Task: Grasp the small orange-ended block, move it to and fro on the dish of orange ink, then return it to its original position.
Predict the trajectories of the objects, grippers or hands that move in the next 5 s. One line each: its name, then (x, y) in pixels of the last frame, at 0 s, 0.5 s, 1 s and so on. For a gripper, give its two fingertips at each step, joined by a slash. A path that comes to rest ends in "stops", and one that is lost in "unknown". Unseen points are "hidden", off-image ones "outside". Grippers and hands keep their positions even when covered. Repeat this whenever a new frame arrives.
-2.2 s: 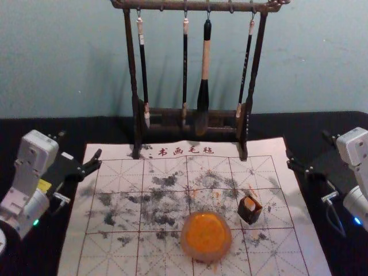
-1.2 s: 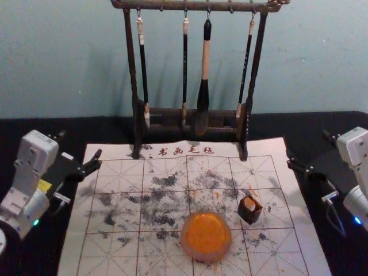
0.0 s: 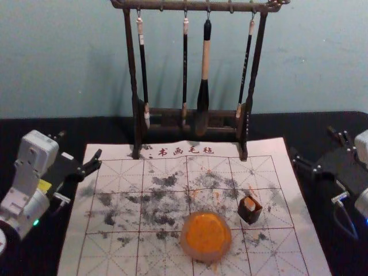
robot's right gripper: (294, 148)/(328, 129) (272, 179)/(303, 153) (253, 207)/(278, 177) (242, 216)/(265, 186) (238, 214)/(261, 185) (236, 215)/(259, 186) (236, 213)/(259, 185) (238, 209)/(255, 188) (244, 203)/(251, 195) (247, 201)/(250, 197) (249, 198)/(251, 195)

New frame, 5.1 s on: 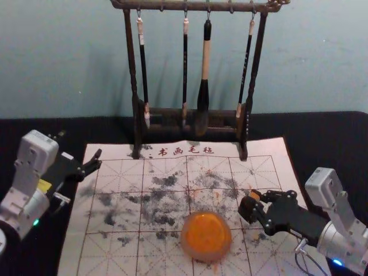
small orange-ended block: (251, 202) (256, 187) (246, 185) (223, 206) (207, 225) (200, 232) (203, 228) (208, 221) (212, 215) (218, 219) (214, 227)
robot's right gripper: (249, 196)/(252, 193) (255, 181)/(258, 178) (244, 175)/(248, 172) (218, 199)/(220, 195) (201, 221)/(203, 216) (194, 228)/(196, 223) (191, 223)/(193, 219) (196, 213)/(198, 209) (207, 207)/(209, 203) (215, 211)/(217, 207) (210, 224)/(212, 220)

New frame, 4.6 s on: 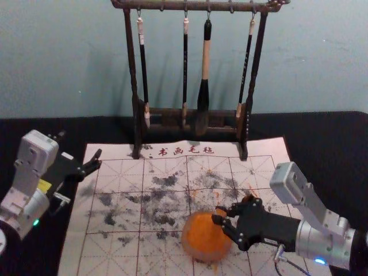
small orange-ended block: (219, 221) (212, 230) (207, 233) (207, 225) (214, 218) (219, 222) (214, 232) (210, 232) (212, 222) (215, 224) (215, 228)
robot's right gripper: (215, 215)/(217, 211) (208, 227)/(210, 222) (201, 230)/(203, 225) (202, 218)/(204, 214) (211, 210)/(213, 205) (216, 218)/(218, 213) (209, 227)/(211, 222) (206, 227)/(208, 222) (208, 215)/(210, 210) (215, 210)/(217, 206) (210, 225)/(212, 220)

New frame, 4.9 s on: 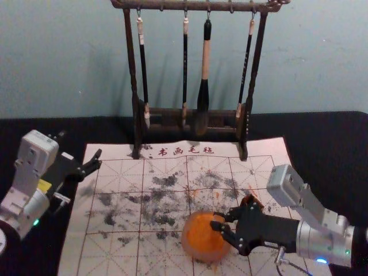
small orange-ended block: (217, 227) (210, 232) (212, 228) (216, 222) (219, 224) (218, 225) (229, 210) (248, 191) (261, 189) (259, 192) (255, 198)
robot's right gripper: (213, 220)/(215, 216) (205, 230)/(207, 225) (206, 220)/(208, 216) (213, 212)/(215, 208) (216, 219)/(217, 214) (213, 223)/(215, 218) (220, 207)/(222, 203) (247, 184)/(249, 180) (258, 182)/(261, 179) (257, 186)/(260, 183) (253, 192)/(255, 189)

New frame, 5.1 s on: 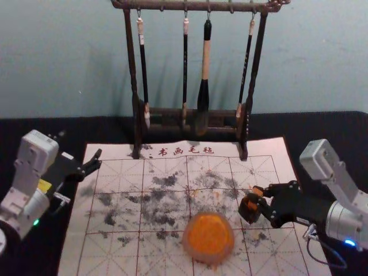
small orange-ended block: (255, 199) (251, 202) (250, 203) (250, 203) (250, 204) (251, 207) stops
robot's right gripper: (252, 194)/(254, 190) (248, 197)/(251, 193) (247, 197)/(250, 194) (247, 198)/(250, 194) (246, 198)/(250, 192) (240, 205)/(254, 186) (237, 210)/(258, 181) (240, 190)/(264, 163) (277, 157)/(313, 139) (288, 182)/(323, 168) (288, 181)/(323, 166)

